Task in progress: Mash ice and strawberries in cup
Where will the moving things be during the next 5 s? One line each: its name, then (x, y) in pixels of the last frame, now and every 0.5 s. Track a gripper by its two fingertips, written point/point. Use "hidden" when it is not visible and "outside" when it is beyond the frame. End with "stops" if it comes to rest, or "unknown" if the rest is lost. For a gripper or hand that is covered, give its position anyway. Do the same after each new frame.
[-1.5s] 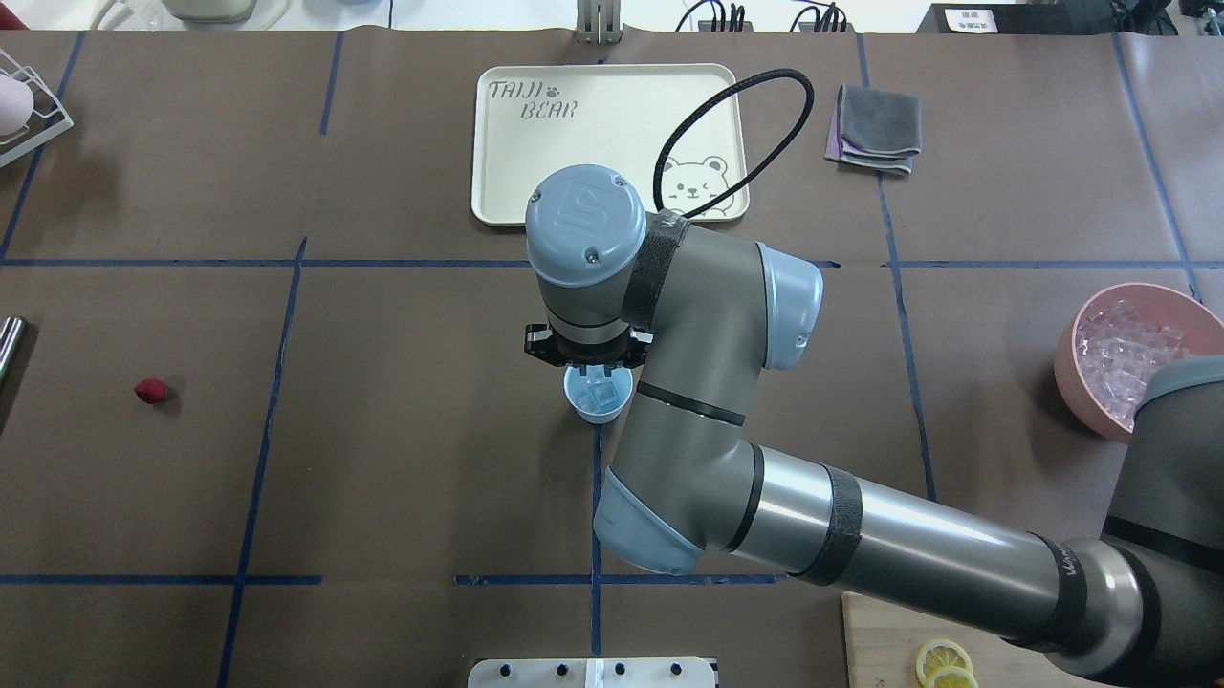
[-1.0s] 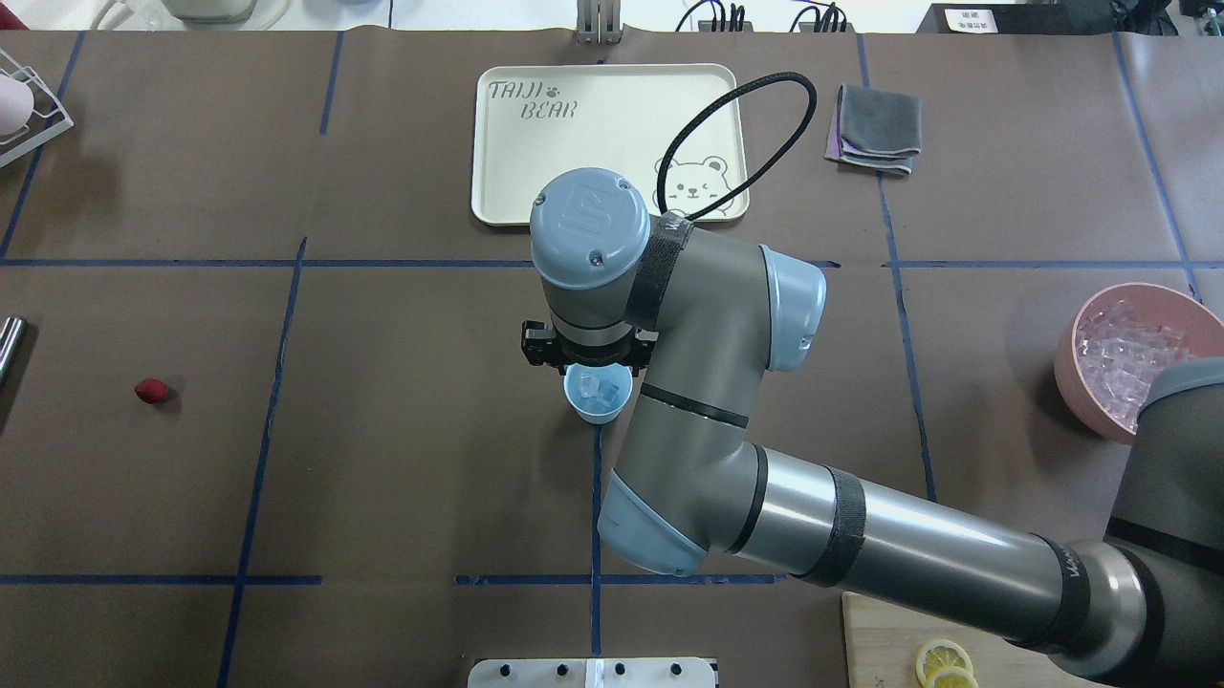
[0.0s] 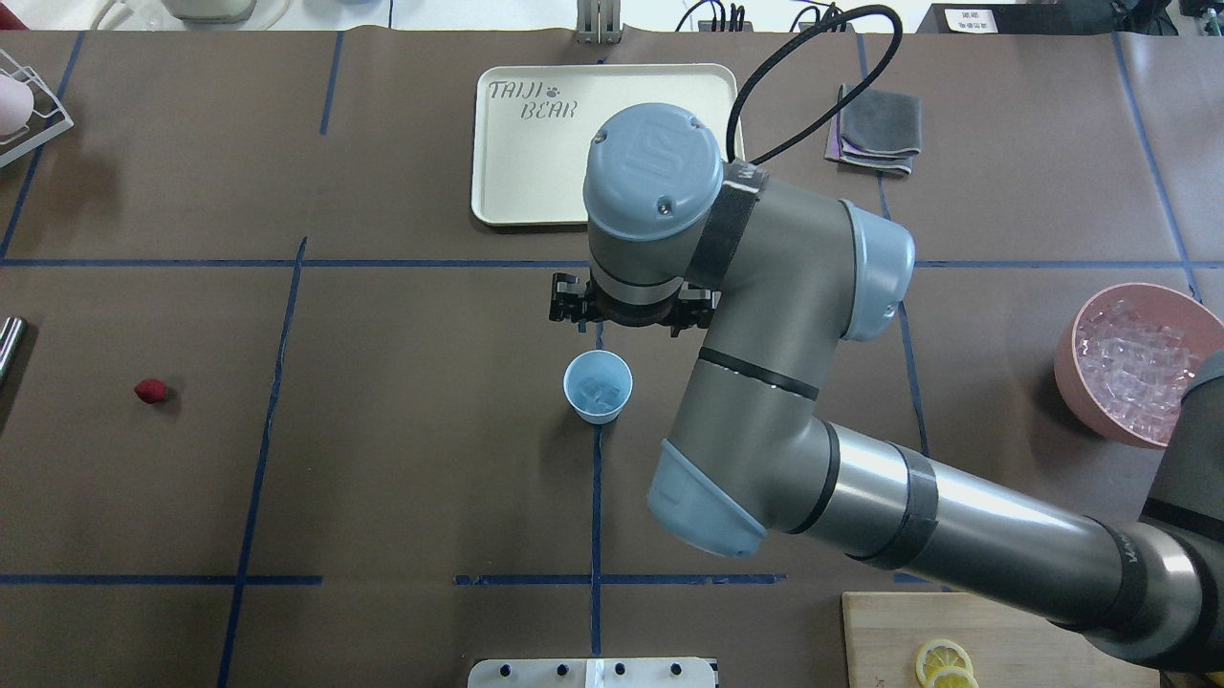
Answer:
robot's left gripper: outside outside outside/(31, 314) (63, 353)/(138, 350) (112, 384)/(181, 381) (115, 402)/(182, 400) (120, 403)/(182, 401) (127, 401)/(185, 400) (129, 399)/(185, 399) (133, 397)/(183, 397) (144, 396)/(172, 395)
robot's right gripper: (581, 332)/(664, 336) (660, 279)/(745, 281) (821, 206)/(907, 198) (1044, 171)/(1128, 154) (1180, 167)/outside outside stops

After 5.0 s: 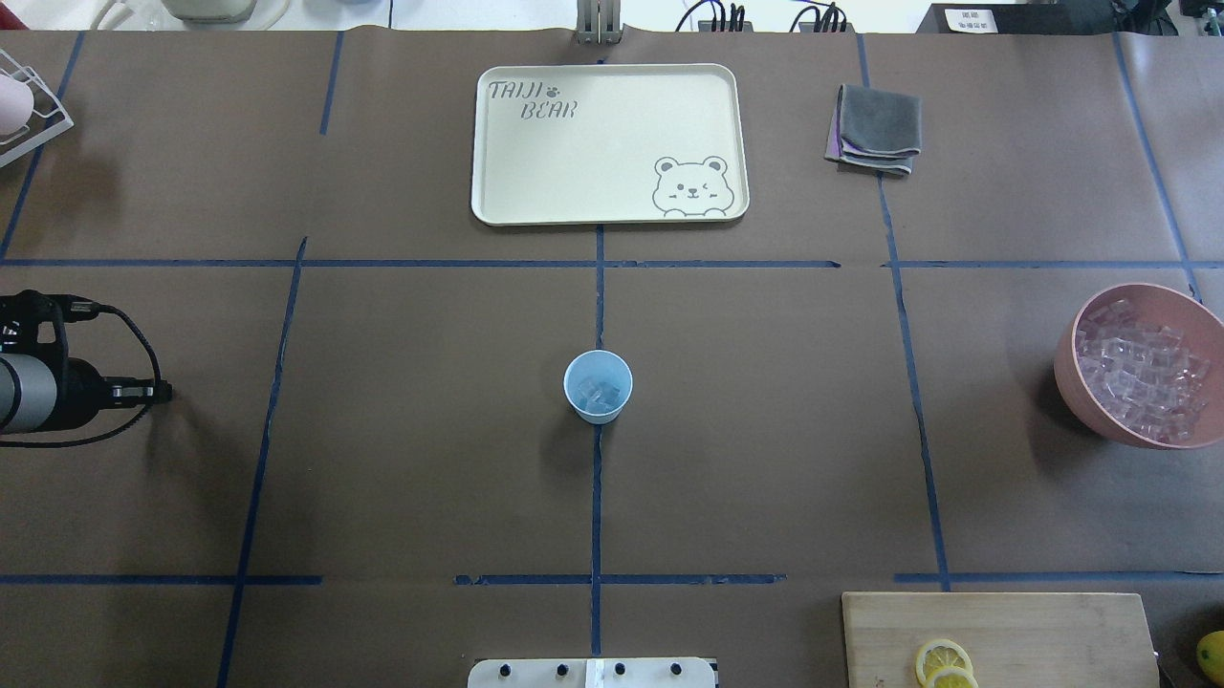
robot's left gripper: (144, 396)/(171, 395) (139, 386)/(163, 386) (182, 352)/(209, 350) (368, 339)/(396, 334) (520, 384)/(547, 378) (583, 376)/(609, 371) (586, 372)/(612, 367) (562, 372)/(632, 363) (543, 356)/(622, 348) (414, 313)/(496, 313) (272, 256)/(356, 266)

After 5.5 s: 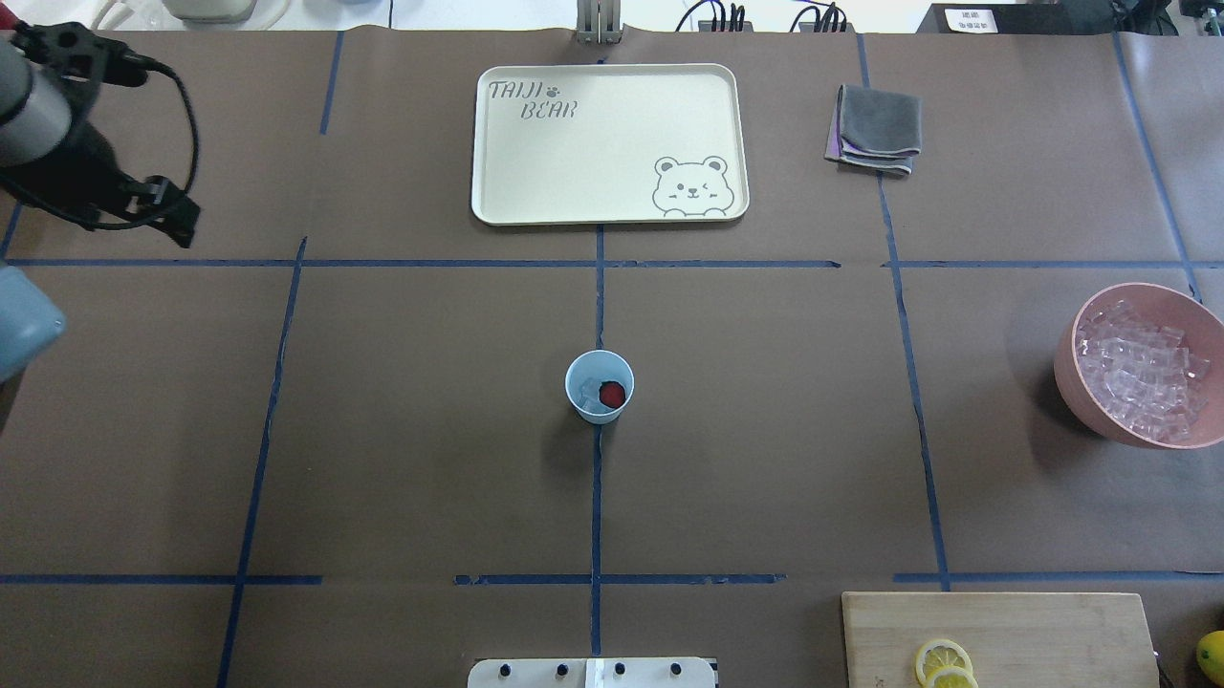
steel muddler with black tip: hidden (2, 371) (2, 371) (2, 371) (2, 371) (2, 371) (2, 373) (4, 371) (12, 361) (28, 320) (57, 226)
robot's left gripper: (107, 230)/(194, 246) outside/(27, 285) outside/(9, 310) outside/(5, 323) outside/(46, 346) outside/(43, 360) outside/(36, 365) outside/(19, 365) (3, 356)/(23, 356) (40, 289)/(58, 291) (67, 163)/(86, 167)

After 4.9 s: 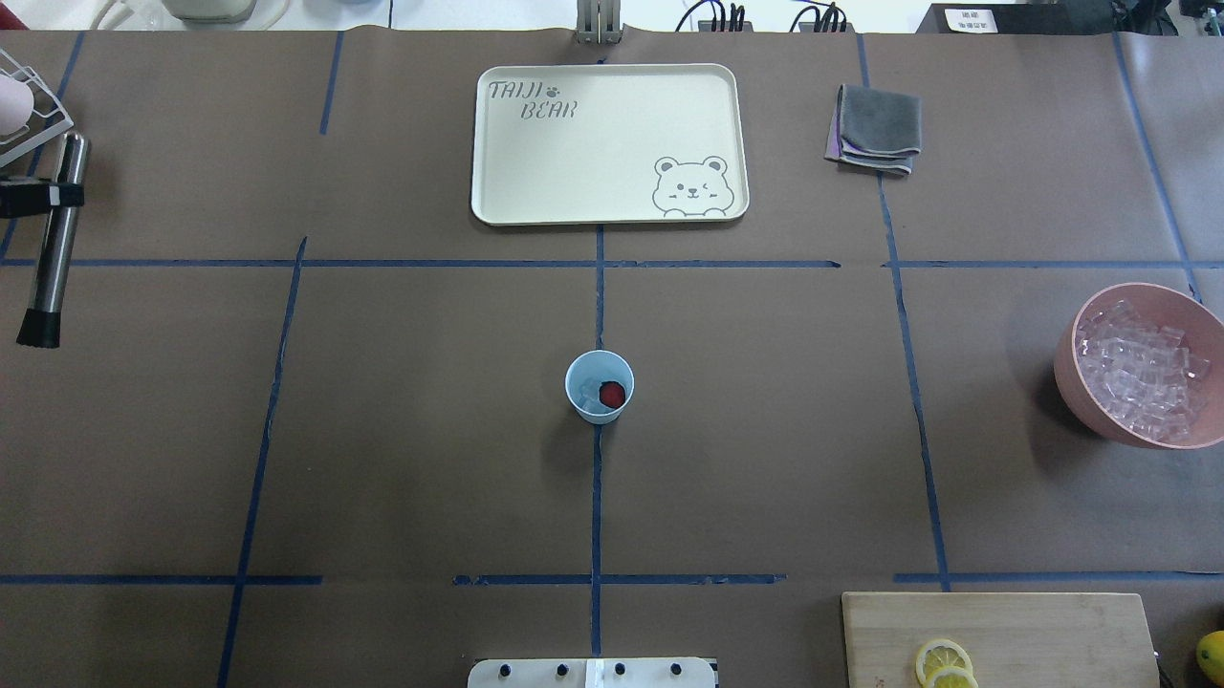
steel muddler with black tip: (55, 241) (63, 170) (103, 125) (218, 153) (364, 260) (432, 298) (524, 309) (566, 306) (578, 310) (583, 316) (585, 326)
robot's left gripper: (65, 194)/(84, 198) (58, 71)/(78, 71) (55, 24)/(73, 23) (209, 99)/(229, 103) (348, 219)/(374, 228) (451, 259)/(476, 268) (516, 266)/(538, 277) (554, 263)/(576, 274) (565, 270)/(587, 280) (572, 274)/(594, 284) (577, 289)/(598, 299)

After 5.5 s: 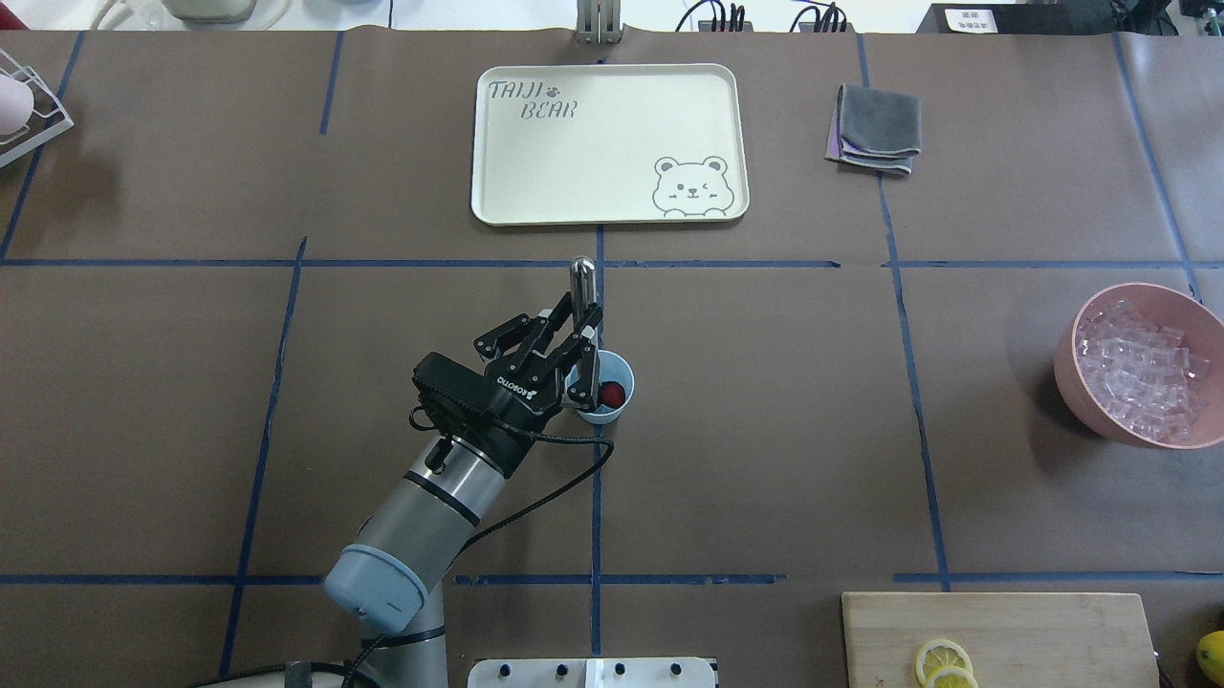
steel muddler with black tip: (587, 334) (591, 331) (584, 306) (549, 264) (458, 240) (339, 226) (195, 232) (101, 291) (59, 337) (34, 333) (9, 330)
robot's left gripper: (575, 299)/(597, 308) (579, 297)/(601, 306) (579, 269)/(602, 279) (527, 216)/(552, 226) (430, 189)/(450, 196) (302, 180)/(317, 184) (176, 177)/(192, 176) (92, 253)/(109, 250) (67, 318)/(86, 314) (37, 349)/(56, 349) outside/(19, 348)

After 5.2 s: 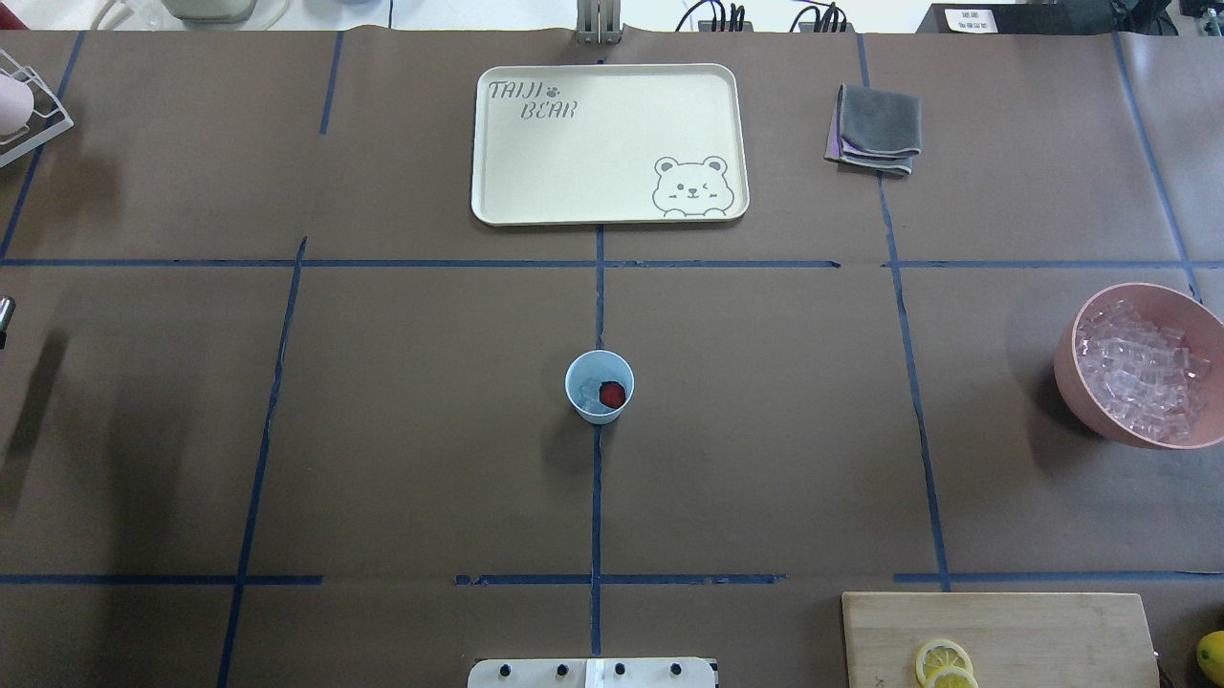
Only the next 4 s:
robot's left gripper: outside/(5, 346) outside outside outside outside outside/(4, 344) outside/(15, 347) outside outside

